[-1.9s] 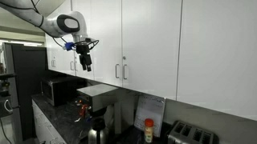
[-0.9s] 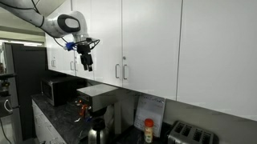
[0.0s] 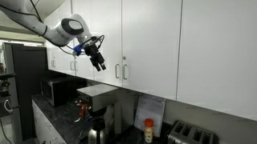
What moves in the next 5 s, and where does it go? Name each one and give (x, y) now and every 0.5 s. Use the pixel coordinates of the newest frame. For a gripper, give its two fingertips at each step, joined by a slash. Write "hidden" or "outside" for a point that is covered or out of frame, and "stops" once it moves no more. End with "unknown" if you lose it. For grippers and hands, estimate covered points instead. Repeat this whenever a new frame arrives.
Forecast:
gripper: (105, 70)/(100, 71) (107, 67)/(104, 71) (110, 67)/(107, 71) (110, 69)/(108, 73) (111, 69)/(108, 72) (114, 67)/(111, 71) (118, 66)/(114, 70) (122, 67)/(118, 71) (124, 67)/(120, 71) (124, 68)/(122, 72) (125, 69)/(123, 72)

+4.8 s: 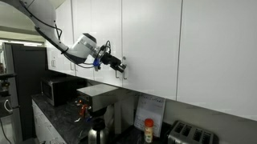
white cabinet door: (151, 47) (151, 47) (151, 47) (150, 47) (150, 47) (148, 47) (147, 48) (145, 48) (143, 48) stops
gripper: (125, 69)/(122, 72) (127, 69)/(125, 72) (127, 68)/(125, 72) (125, 66)/(124, 70) (122, 64)/(122, 69) (119, 64)/(120, 69) (117, 64)/(118, 70) (113, 65)/(115, 70) (109, 65)/(111, 70) (105, 65)/(108, 70) (104, 66)/(108, 71)

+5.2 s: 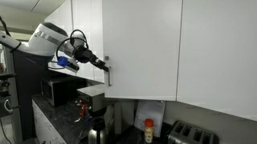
gripper: (104, 66)/(108, 71) (103, 66)/(107, 71) (100, 67)/(105, 72) (96, 65)/(103, 72) (90, 63)/(100, 70) (79, 65)/(89, 72) (71, 63)/(81, 70) (69, 62)/(80, 69) stops

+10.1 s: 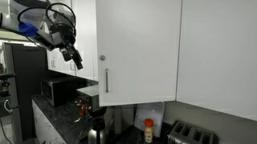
gripper: (69, 61)/(80, 69) (69, 61)/(80, 69) (69, 61)/(80, 69) (69, 61)/(80, 69) (69, 61)/(80, 69) (69, 61)/(80, 69) (69, 61)/(80, 69) (69, 61)/(80, 69) (69, 61)/(80, 69) (69, 61)/(80, 69) (93, 79)/(97, 81)

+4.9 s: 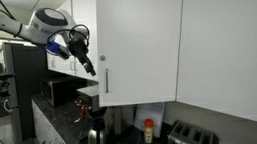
gripper: (90, 72)/(94, 75) (95, 79)/(99, 81) stops

